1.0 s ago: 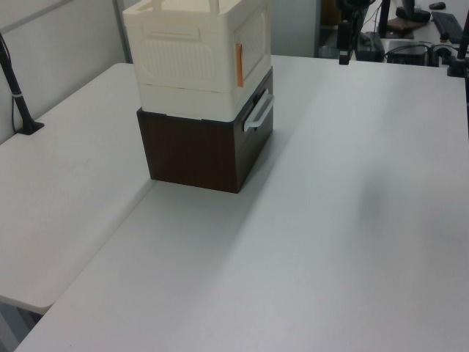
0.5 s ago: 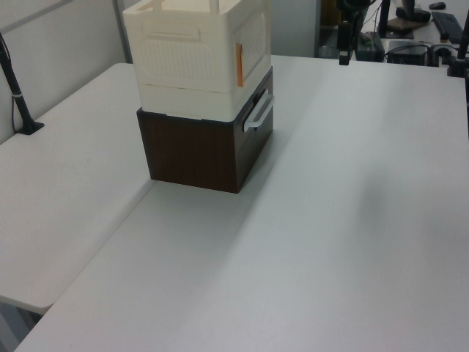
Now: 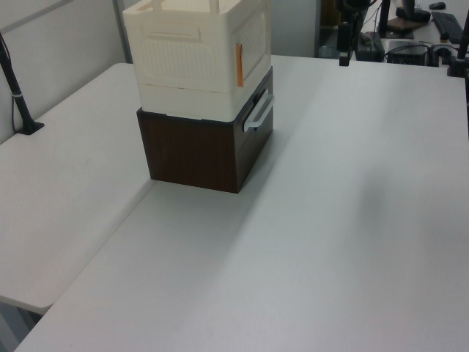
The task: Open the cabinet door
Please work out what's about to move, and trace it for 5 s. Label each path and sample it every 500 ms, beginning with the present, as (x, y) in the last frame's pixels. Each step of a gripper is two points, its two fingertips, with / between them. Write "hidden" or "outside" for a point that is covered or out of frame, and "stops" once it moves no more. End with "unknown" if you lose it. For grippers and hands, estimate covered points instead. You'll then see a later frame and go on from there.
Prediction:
cream cabinet door with orange handle: (251, 47) (251, 47) (251, 47) (251, 47) (251, 47) (251, 47) (256, 47) (269, 48) (289, 46) (301, 42) (307, 40)
gripper: (353, 49)/(345, 64) (325, 41)/(317, 55) (271, 38)/(261, 52) (259, 35)/(249, 51) (247, 47)/(239, 60) (243, 54)/(239, 61) (241, 57)/(239, 60) (272, 58)/(269, 64) (326, 44)/(320, 63) outside/(355, 13) (315, 3)/(310, 17)

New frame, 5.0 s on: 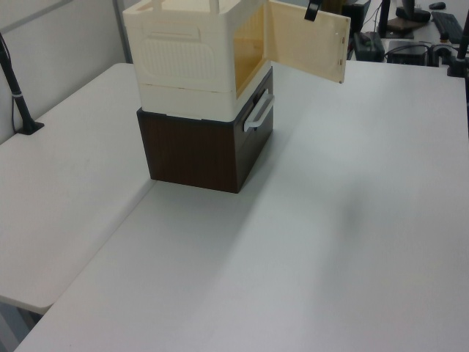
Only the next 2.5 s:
cream cabinet door with orange handle: (307, 40) (315, 34) stops
gripper: (315, 2)/(311, 16) (326, 23)/(321, 38) (335, 32)/(332, 47) (338, 42)/(332, 57) (335, 57)/(325, 72) (338, 60)/(327, 75)

